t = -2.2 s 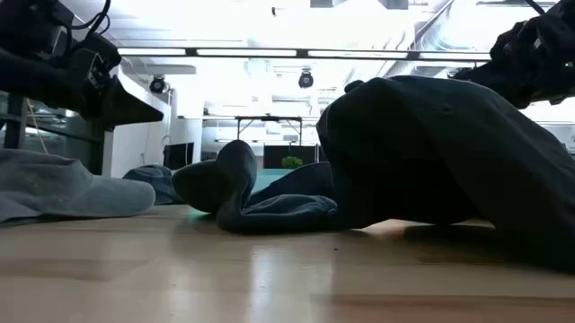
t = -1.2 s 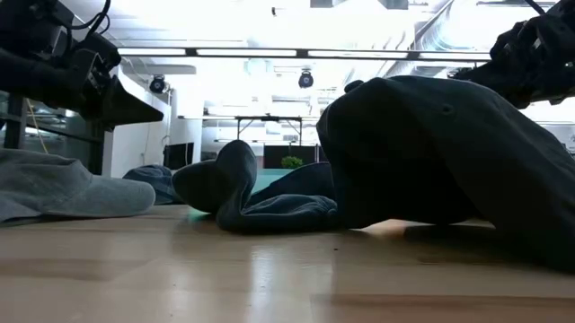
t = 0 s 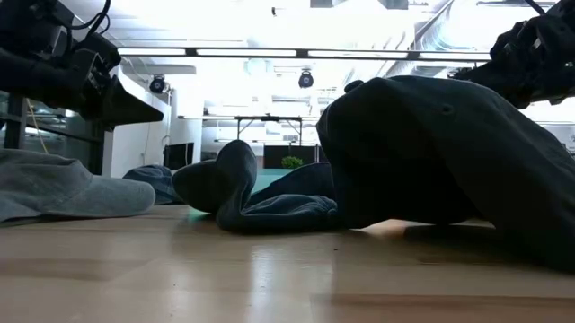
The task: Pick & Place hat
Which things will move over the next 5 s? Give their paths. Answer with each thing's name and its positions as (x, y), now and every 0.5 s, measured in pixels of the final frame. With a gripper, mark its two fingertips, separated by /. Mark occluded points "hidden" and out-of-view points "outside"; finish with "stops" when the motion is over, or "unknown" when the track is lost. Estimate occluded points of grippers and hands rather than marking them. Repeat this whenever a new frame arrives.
robot's left gripper: (163, 118)/(163, 117) (163, 118)/(163, 117) (162, 93)/(161, 92) (162, 58)/(161, 57) (172, 63)/(172, 62) (161, 57)/(161, 56) (93, 69)/(93, 69) (58, 103)/(78, 94) (10, 153)/(34, 152) (36, 172)/(50, 179) (70, 154)/(83, 158)

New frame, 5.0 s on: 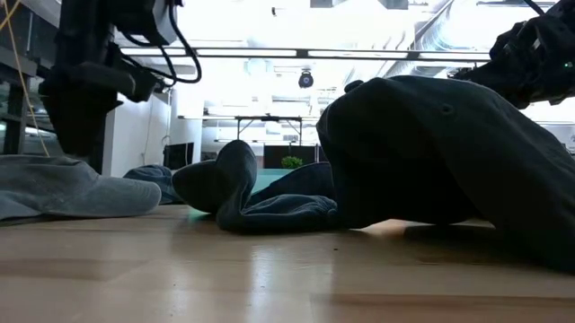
light gray baseball cap: (64, 188) (64, 188) (63, 188) (64, 152) (119, 120) (197, 109) (225, 108) (237, 111) (241, 139) (245, 160) (246, 173)
robot's left gripper: (70, 154)/(83, 158) (70, 167)/(80, 171) (72, 169)/(72, 169) (67, 138)/(67, 138) (143, 97)/(143, 97) (219, 87)/(219, 87) (235, 88)/(235, 88) (245, 93)/(245, 93) (248, 121)/(248, 121) (247, 141)/(247, 141) (247, 159)/(247, 159)

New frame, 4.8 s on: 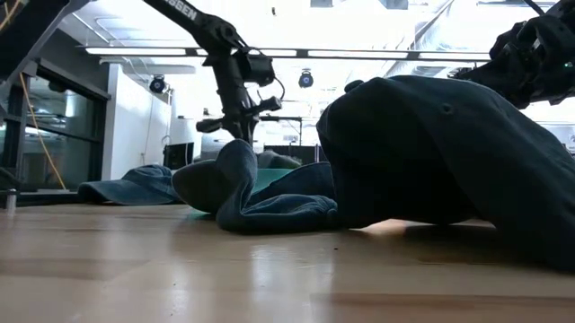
robot's left gripper: (249, 154)/(249, 154) (238, 166)/(238, 166) (247, 171)/(247, 171) (243, 174)/(257, 171) (247, 166)/(265, 161) (255, 131)/(270, 124) (273, 96)/(285, 85) (277, 69)/(285, 54) (247, 46)/(243, 26) (222, 50)/(216, 32) (223, 52)/(218, 35)

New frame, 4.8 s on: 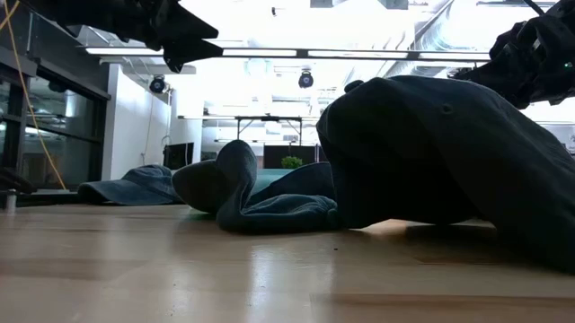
robot's right gripper: (449, 85)/(441, 102) (449, 85)/(441, 102) (449, 81)/(441, 100) (452, 78)/(442, 99) (445, 77)/(442, 91) (459, 97)/(462, 113) (511, 112)/(500, 127) (528, 118)/(506, 136) (509, 121)/(488, 134) (521, 135)/(501, 136) (523, 163)/(505, 151)

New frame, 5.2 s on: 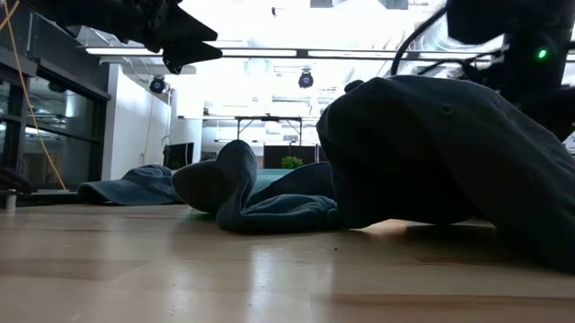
light gray baseball cap: hidden hidden hidden hidden (458, 115) (433, 104) (408, 94) (380, 83) (337, 70) (331, 65) (329, 66)
dark gray baseball cap: hidden hidden hidden hidden (458, 115) (433, 104) (408, 94) (380, 83) (337, 70) (331, 65) (329, 66)
robot's right gripper: (521, 179)/(505, 165) (506, 197)/(499, 183) (521, 203)/(518, 198) (494, 163)/(494, 164) (426, 95)/(426, 95) (391, 56)/(391, 56) (380, 40)/(380, 40) (347, 35)/(347, 35) (311, 15)/(311, 15) stops

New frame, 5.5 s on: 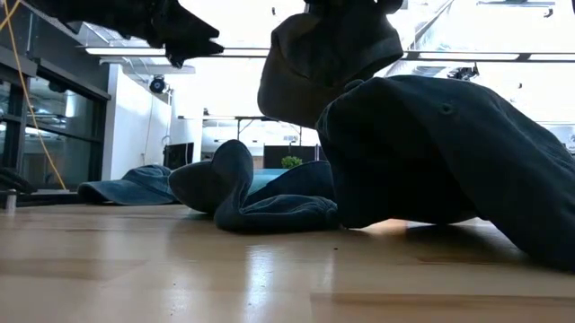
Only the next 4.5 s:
light gray baseball cap: (328, 66) (321, 67) (316, 68) (308, 67) (291, 66) (286, 56) (279, 54) (270, 52) (277, 50) (278, 47)
dark gray baseball cap: (328, 66) (321, 67) (316, 68) (308, 67) (291, 66) (286, 56) (279, 54) (270, 52) (277, 50) (278, 47)
robot's left gripper: (224, 49)/(219, 34) (242, 44)/(233, 30) (243, 50)/(235, 36) (246, 77)/(239, 53) (259, 45)/(243, 23) (269, 32)/(248, 11) (267, 27)/(244, 4) (272, 28)/(247, 2) (276, 25)/(262, 12) (269, 18)/(268, 17)
robot's right gripper: (307, 15)/(307, 15) (299, 17)/(299, 17) (294, 16)/(294, 16) (287, 14)/(287, 14) (274, 9)/(274, 9) outside outside outside stops

